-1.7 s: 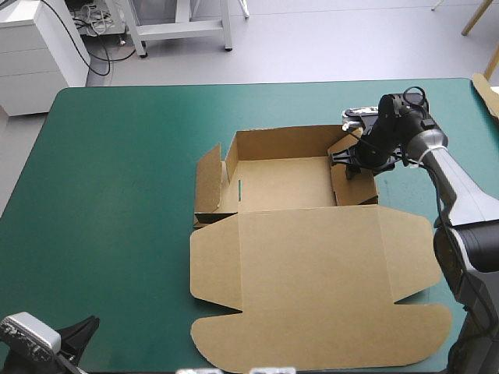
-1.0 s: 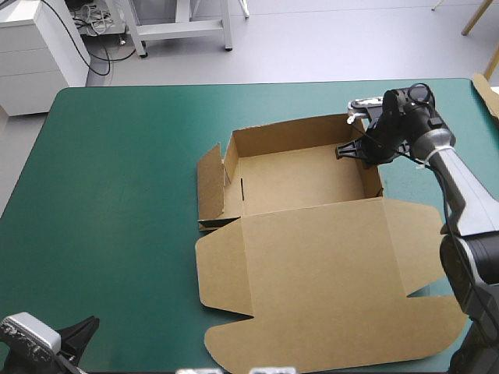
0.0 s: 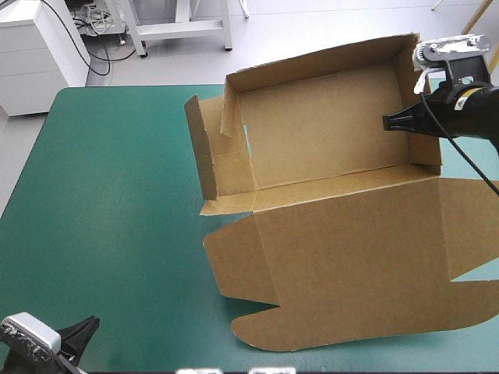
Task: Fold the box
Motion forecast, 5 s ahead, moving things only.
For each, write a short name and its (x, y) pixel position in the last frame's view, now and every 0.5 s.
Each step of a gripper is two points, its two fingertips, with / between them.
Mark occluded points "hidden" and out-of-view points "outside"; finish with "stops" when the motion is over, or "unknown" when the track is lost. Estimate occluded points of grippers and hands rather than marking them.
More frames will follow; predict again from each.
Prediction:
left gripper: (93, 316)/(98, 319) (93, 316)/(98, 319) (93, 317)/(99, 320) (93, 315)/(105, 322) (85, 305)/(114, 322) (91, 267)/(121, 281) (102, 207)/(133, 218) (115, 177)/(139, 186) (135, 162)/(152, 170) (180, 166)/(185, 172) (191, 161)/(196, 167)

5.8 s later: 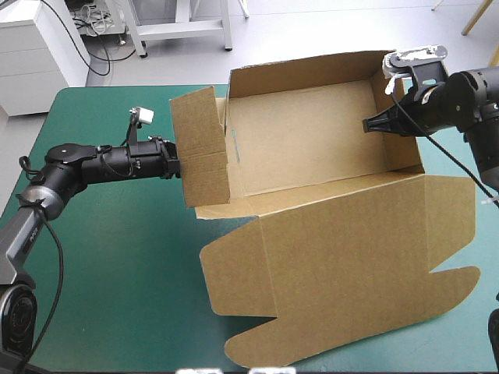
brown cardboard box: (321, 204) (324, 206) (328, 209) (337, 215) (342, 219) (342, 219) (341, 219) (336, 218) (332, 217) (332, 218) (334, 221)
left gripper: (211, 153)/(214, 160) (209, 156)/(213, 166) (199, 156)/(206, 171) (148, 150)/(168, 166) (106, 149)/(136, 164) (92, 159)/(123, 170) (107, 168)/(133, 176) (142, 171)/(159, 178) (178, 173)/(186, 181) (196, 170)/(200, 177) (203, 162)/(207, 169)

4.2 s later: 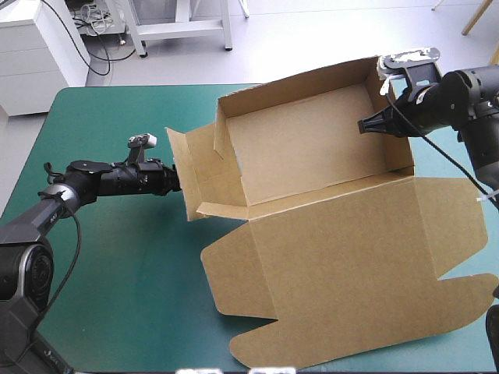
brown cardboard box: (331, 217) (333, 219) (335, 222) (335, 223) (329, 222) (315, 219) (299, 216) (287, 221) (280, 238) stops
left gripper: (192, 175)/(196, 182) (199, 167)/(203, 174) (205, 159)/(210, 165) (212, 151)/(216, 158) (216, 145)/(219, 151) (213, 142)/(215, 148) (205, 140)/(208, 146) (193, 143)/(198, 147) (192, 155)/(199, 157) (198, 163)/(205, 164) (200, 167)/(211, 169)
right gripper: (388, 128)/(395, 126) (386, 128)/(393, 127) (384, 128)/(391, 127) (381, 128)/(388, 127) (374, 127)/(381, 125) (353, 122)/(360, 121) (334, 118)/(341, 116) (330, 129)/(337, 128) (330, 150)/(337, 149) (327, 161)/(334, 160) (320, 161)/(333, 159)

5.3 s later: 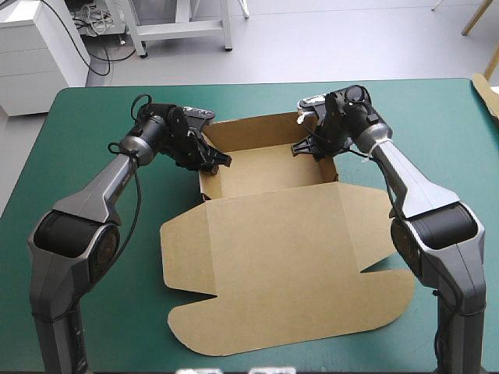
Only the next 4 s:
brown cardboard box: (282, 236) (282, 235) (282, 235) (282, 235) (282, 235) (282, 235) (296, 230) (350, 215) (407, 201)
left gripper: (200, 169)/(215, 171) (192, 144)/(213, 146) (167, 104)/(186, 99) (147, 124)/(166, 118) (132, 185)/(150, 183) (120, 242)/(134, 244) (115, 276)/(122, 279) stops
right gripper: (317, 160)/(333, 157) (316, 142)/(334, 140) (321, 118)/(340, 122) (322, 116)/(342, 120) (321, 129)/(342, 129) (318, 145)/(337, 142) (329, 153)/(341, 151) (397, 147)/(404, 147) (479, 150)/(487, 152)

